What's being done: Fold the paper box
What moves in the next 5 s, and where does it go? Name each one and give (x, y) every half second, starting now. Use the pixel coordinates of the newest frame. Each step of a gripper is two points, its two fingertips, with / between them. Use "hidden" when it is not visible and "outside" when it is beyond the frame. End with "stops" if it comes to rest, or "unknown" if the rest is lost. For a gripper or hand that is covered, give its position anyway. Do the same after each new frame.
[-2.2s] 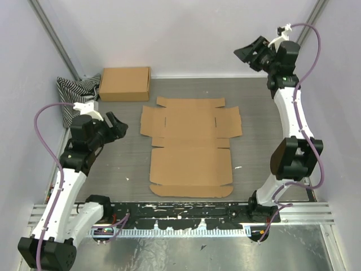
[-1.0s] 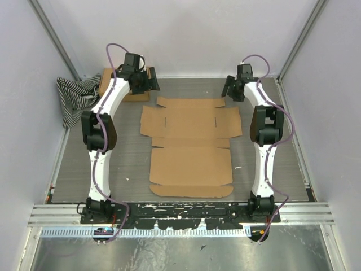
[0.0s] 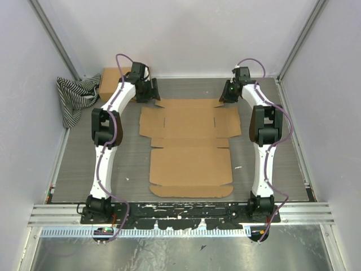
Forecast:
robot's left gripper: (147, 102)/(159, 99) (148, 101)/(158, 99) (154, 103)/(163, 102) (160, 105)/(162, 104) (167, 106)/(173, 105) (167, 109)/(173, 109) (167, 110)/(173, 109) (155, 105)/(166, 103) (142, 144)/(156, 139) (143, 147)/(156, 142) (143, 150)/(156, 145)
robot's right gripper: (219, 101)/(222, 101) (218, 98)/(218, 99) (219, 100)/(220, 100) (219, 100)/(219, 100) (213, 102)/(213, 102) (205, 102)/(209, 103) (199, 107)/(204, 108) (202, 99)/(211, 100) (217, 135)/(232, 138) (219, 144)/(234, 148) (216, 147)/(231, 151)

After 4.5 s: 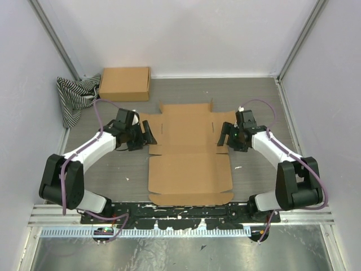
robot's left gripper: (143, 147)/(156, 142) (143, 150)/(156, 145) (144, 153)/(156, 149) (150, 153)/(159, 150) (157, 148)/(158, 147) (158, 148)/(158, 148) (158, 148)/(158, 148) (161, 148)/(161, 148) (162, 151)/(165, 151) (165, 148)/(171, 147) (170, 148)/(176, 147)
robot's right gripper: (218, 145)/(233, 149) (216, 147)/(231, 151) (215, 147)/(229, 151) (215, 147)/(228, 151) (214, 148)/(227, 151) (216, 148)/(229, 151) (215, 146)/(227, 149) (205, 146)/(217, 148) (199, 149)/(211, 150) stops

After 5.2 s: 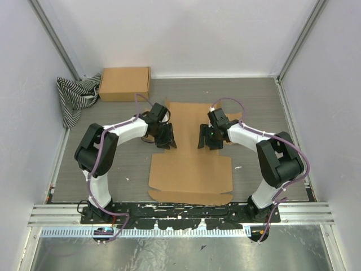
brown cardboard box blank: (192, 152) (192, 152) (192, 152) (192, 152) (191, 150) (190, 144) (185, 136) (185, 140) (186, 144) stops
robot's left gripper: (170, 148)/(176, 147) (161, 118)/(173, 116) (159, 104)/(169, 103) (160, 103)/(168, 102) (166, 104)/(166, 104) (160, 98)/(160, 98) (158, 97)/(158, 97) (156, 100)/(156, 100) stops
robot's right gripper: (199, 148)/(210, 149) (203, 120)/(216, 121) (219, 121)/(233, 122) (220, 125)/(233, 126) (219, 125)/(233, 126) (220, 114)/(234, 115) (222, 105)/(236, 106) (225, 101)/(237, 101) (222, 103)/(233, 103) (224, 105)/(224, 105) (222, 110)/(225, 110)

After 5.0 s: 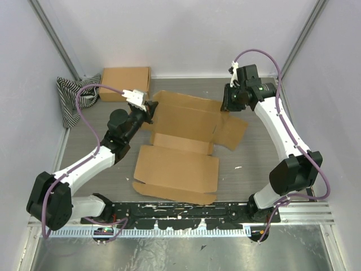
brown cardboard box blank: (184, 145) (187, 148) (178, 150) (184, 147) (181, 148) (180, 153) (170, 150) (173, 150) (175, 152) (174, 156) (172, 157)
robot's left gripper: (157, 101)/(157, 101) (148, 98)/(160, 101) (143, 97)/(155, 99) (145, 111)/(147, 111) (147, 113)/(147, 113) (144, 121)/(144, 121) (148, 112)/(148, 112) (147, 111)/(147, 111) (146, 117)/(146, 117) (142, 121)/(142, 121) (142, 121)/(142, 121)
robot's right gripper: (222, 110)/(225, 110) (224, 112)/(224, 112) (214, 109)/(214, 109) (214, 105)/(214, 105) (210, 105)/(222, 104) (245, 100)/(254, 102) (236, 110)/(241, 112) (230, 127)/(237, 128) (220, 134)/(227, 135) (234, 121)/(241, 122) (222, 123)/(228, 124)

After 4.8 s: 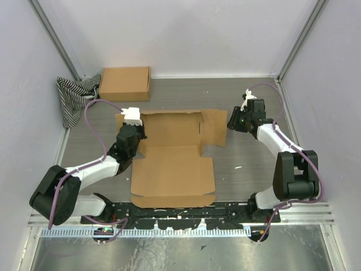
brown cardboard box blank: (173, 156) (170, 158) (165, 159) (164, 160) (164, 161) (164, 163) (163, 163) (163, 163) (163, 163) (165, 161) (167, 160)
robot's right gripper: (227, 126)/(233, 127) (210, 126)/(215, 126) (203, 130)/(208, 128) (204, 134)/(210, 131) (201, 143)/(208, 140) (196, 142)/(208, 137) (192, 145)/(205, 140) (194, 153)/(207, 147) (193, 152)/(206, 147) (197, 146)/(200, 145) (197, 144)/(201, 143)

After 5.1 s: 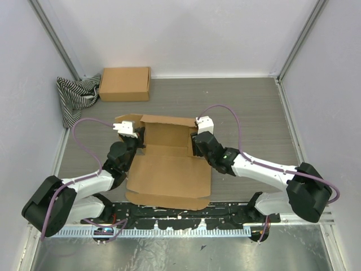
brown cardboard box blank: (168, 160) (168, 159) (173, 157) (194, 145) (194, 154) (196, 155) (194, 156) (191, 156) (188, 156) (186, 158) (179, 162)
robot's left gripper: (143, 127)/(143, 127) (142, 126)/(142, 126) (132, 126)/(143, 126) (108, 106)/(120, 100) (133, 120)/(142, 118) (148, 128)/(155, 128) (153, 129)/(160, 131) (155, 130)/(163, 132) (158, 130)/(160, 130) (159, 130)/(159, 130) (151, 130)/(151, 130)
robot's right gripper: (194, 144)/(203, 142) (197, 139)/(198, 139) (204, 138)/(205, 138) (229, 127)/(230, 127) (222, 131)/(223, 131) (221, 130)/(221, 130) (219, 130)/(220, 130) (218, 133)/(219, 133) (216, 133)/(217, 133) (216, 135)/(216, 135) (209, 136)/(209, 137)

